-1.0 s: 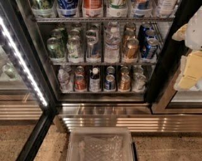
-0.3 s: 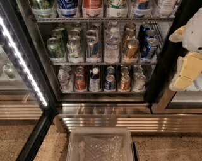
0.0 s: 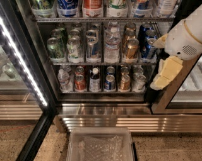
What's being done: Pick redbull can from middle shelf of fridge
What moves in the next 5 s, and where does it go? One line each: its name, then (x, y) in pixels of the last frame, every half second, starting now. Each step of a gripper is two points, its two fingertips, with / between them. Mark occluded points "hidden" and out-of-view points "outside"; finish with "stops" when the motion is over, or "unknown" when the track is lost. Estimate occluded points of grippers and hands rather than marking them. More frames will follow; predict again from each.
yellow-fingered robot gripper: (152, 86)/(154, 44) (125, 79)/(129, 44) (112, 76)/(116, 43) (105, 78)/(109, 46) (98, 83)/(104, 51) (93, 83)/(101, 52) (90, 81)/(100, 50) (90, 77)/(100, 48) (89, 74)/(99, 45) (88, 72)/(99, 45) (87, 71)/(99, 44)

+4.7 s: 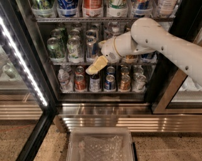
red bull can: (92, 48) (92, 48) (92, 48) (91, 48) (91, 48) (90, 48) (90, 48) (90, 48) (86, 44) (83, 42) (87, 47)
red bull can: (92, 42) (92, 42) (91, 42) (89, 41) (88, 41) (87, 41) (87, 41) (88, 41) (90, 44) (92, 47) (93, 48)
red bull can: (94, 35) (94, 35) (94, 35) (94, 35) (94, 35) (94, 35) (94, 35) (94, 35) (94, 36) (94, 38) (94, 41)
yellow-fingered robot gripper: (87, 72)/(98, 44) (86, 71)/(99, 44) (84, 69)/(98, 44) (80, 69)/(96, 44) (81, 64)/(95, 45) (83, 59)/(94, 46) (84, 57)/(93, 46) (85, 57)/(94, 46) (82, 53)/(90, 41) (80, 50)/(87, 37) (81, 53)/(89, 39)

